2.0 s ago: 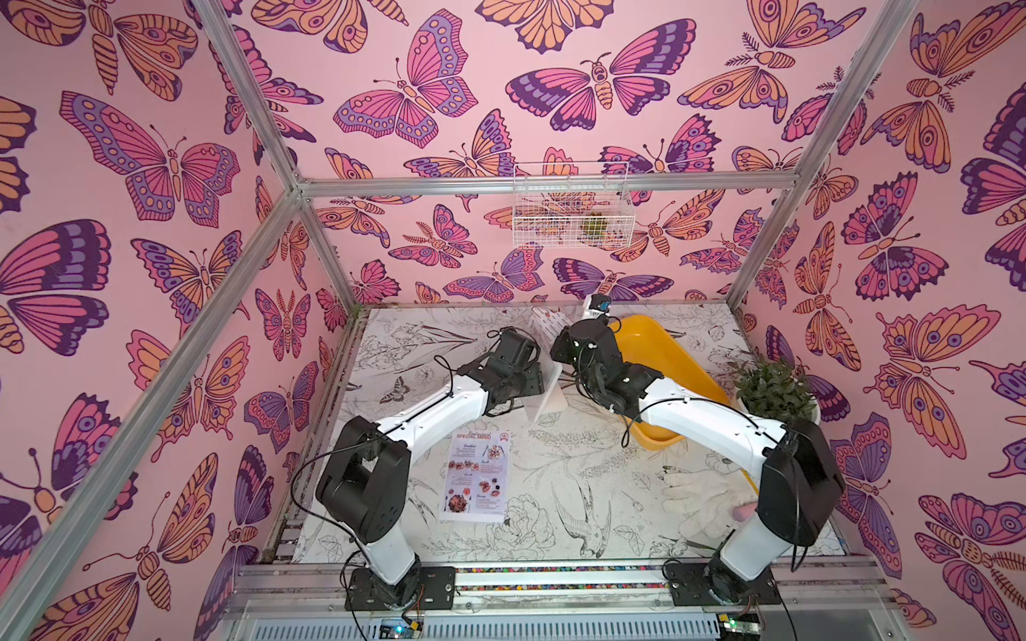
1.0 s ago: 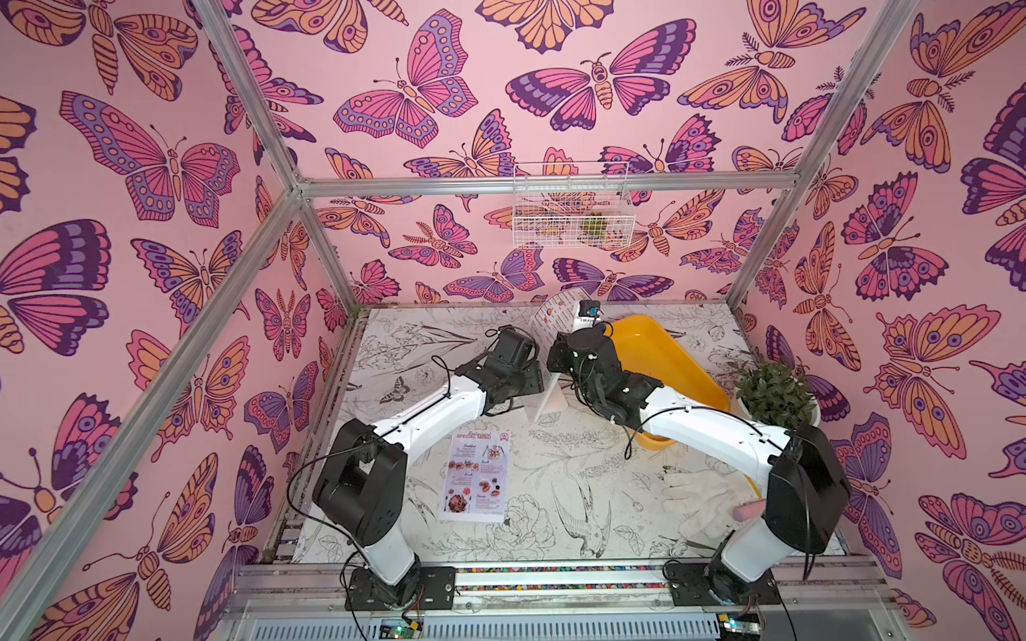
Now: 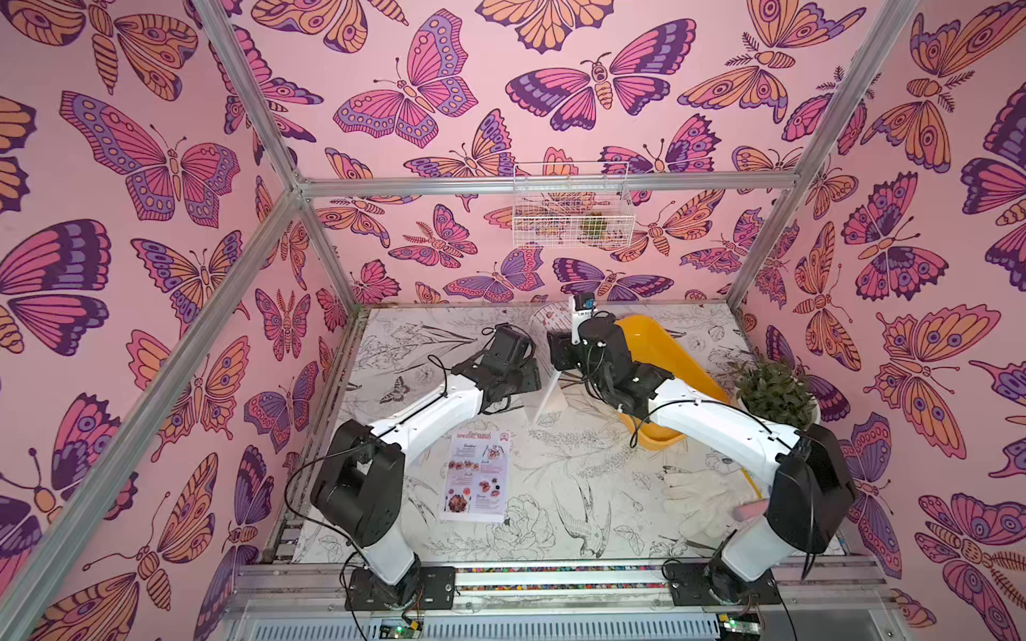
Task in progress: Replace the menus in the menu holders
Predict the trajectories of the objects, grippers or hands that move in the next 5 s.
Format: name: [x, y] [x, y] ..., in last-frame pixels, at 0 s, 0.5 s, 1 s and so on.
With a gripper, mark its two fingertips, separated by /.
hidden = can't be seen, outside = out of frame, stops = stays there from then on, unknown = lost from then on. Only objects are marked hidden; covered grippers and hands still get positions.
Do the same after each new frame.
white dim sum menu sheet: [556, 327] [561, 325] [561, 320] [559, 323] [553, 329] [550, 338] [545, 346] [543, 349] [540, 357] stops
robot's left gripper: [511, 378]/[537, 374] [511, 378]/[537, 374] [511, 378]/[537, 374] [503, 375]/[533, 370] [485, 377]/[514, 371] stops
robot's right gripper: [549, 333]/[571, 331] [564, 316]/[584, 315] [571, 313]/[576, 313] [570, 328]/[571, 328] [558, 332]/[559, 331] [553, 346]/[556, 345] [557, 329]/[566, 329] [559, 331]/[561, 330] [547, 343]/[555, 342] [553, 336]/[560, 335] [554, 336]/[555, 336]

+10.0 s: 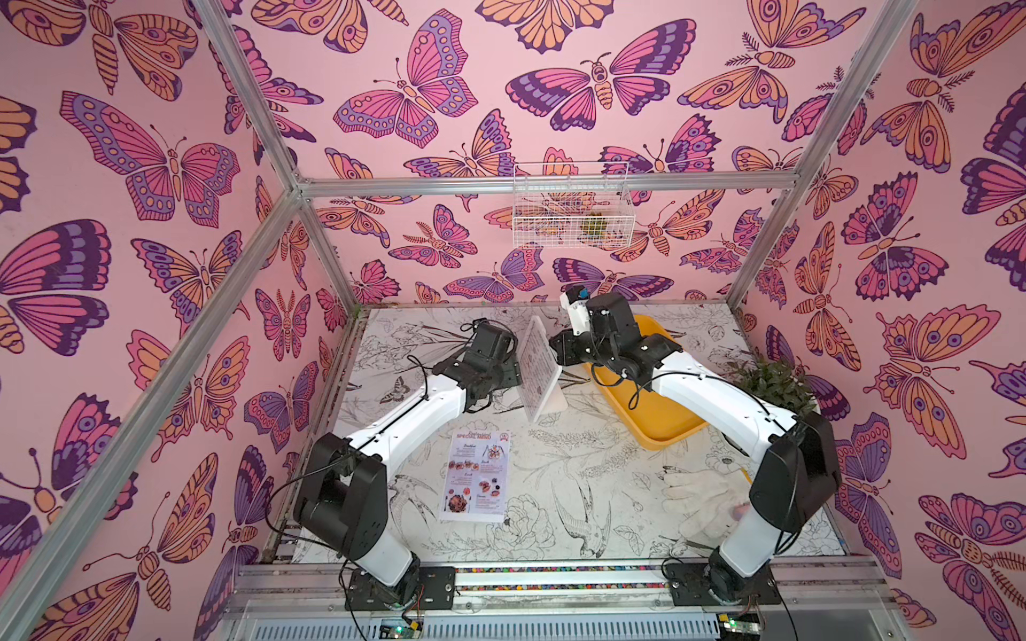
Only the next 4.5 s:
white dim sum menu sheet: [539, 367] [539, 367] [539, 367] [535, 367] [543, 367] [563, 352] stops
clear acrylic menu holder: [539, 370] [539, 370] [539, 370] [535, 370] [543, 370] [563, 355] stops
robot's left gripper: [487, 374]/[515, 368] [487, 374]/[515, 368] [487, 372]/[515, 367] [474, 366]/[504, 359] [464, 359]/[493, 352] [463, 361]/[492, 354] [435, 361]/[475, 353] [395, 410]/[434, 407] [388, 399]/[427, 394] [396, 407]/[435, 405]
robot's right gripper: [549, 342]/[551, 342] [550, 349]/[551, 349] [545, 346]/[560, 343] [548, 380]/[582, 372] [561, 364]/[595, 360] [576, 347]/[610, 344] [616, 355]/[655, 355] [683, 402]/[725, 412] [672, 387]/[712, 392] [671, 387]/[712, 393]

